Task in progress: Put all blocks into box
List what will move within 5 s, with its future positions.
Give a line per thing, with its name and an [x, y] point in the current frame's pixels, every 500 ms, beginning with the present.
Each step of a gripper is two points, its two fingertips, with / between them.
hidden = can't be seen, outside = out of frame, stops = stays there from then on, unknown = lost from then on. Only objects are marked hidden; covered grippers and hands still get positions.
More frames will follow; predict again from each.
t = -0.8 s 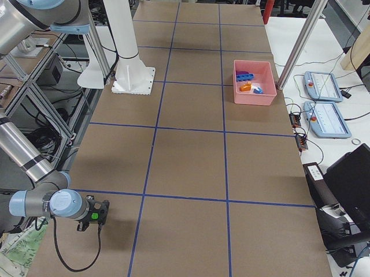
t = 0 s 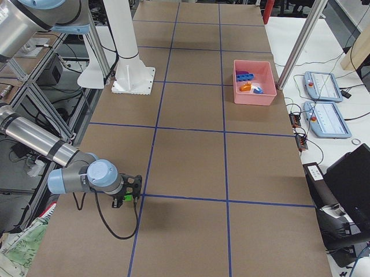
green block: [128, 197] [171, 168] [213, 140] [239, 114] [249, 91] [250, 84] [249, 88] [249, 92] hidden hidden hidden
robot's right gripper: [123, 193]/[121, 199] [175, 174]/[174, 180] [225, 137]/[226, 142] [246, 103]/[247, 107] [253, 84]/[253, 88] [253, 80]/[253, 83] [252, 80]/[251, 84] [254, 78]/[253, 87] [260, 81]/[261, 92] [256, 102]/[259, 115] [232, 137]/[238, 153]

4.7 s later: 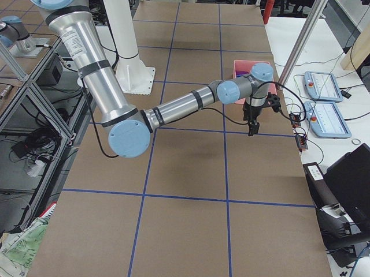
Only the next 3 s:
robot's right gripper: [247, 118]/[252, 132] [219, 149]/[224, 166] [199, 165]/[201, 183] [196, 166]/[198, 185] [196, 163]/[198, 182] stops

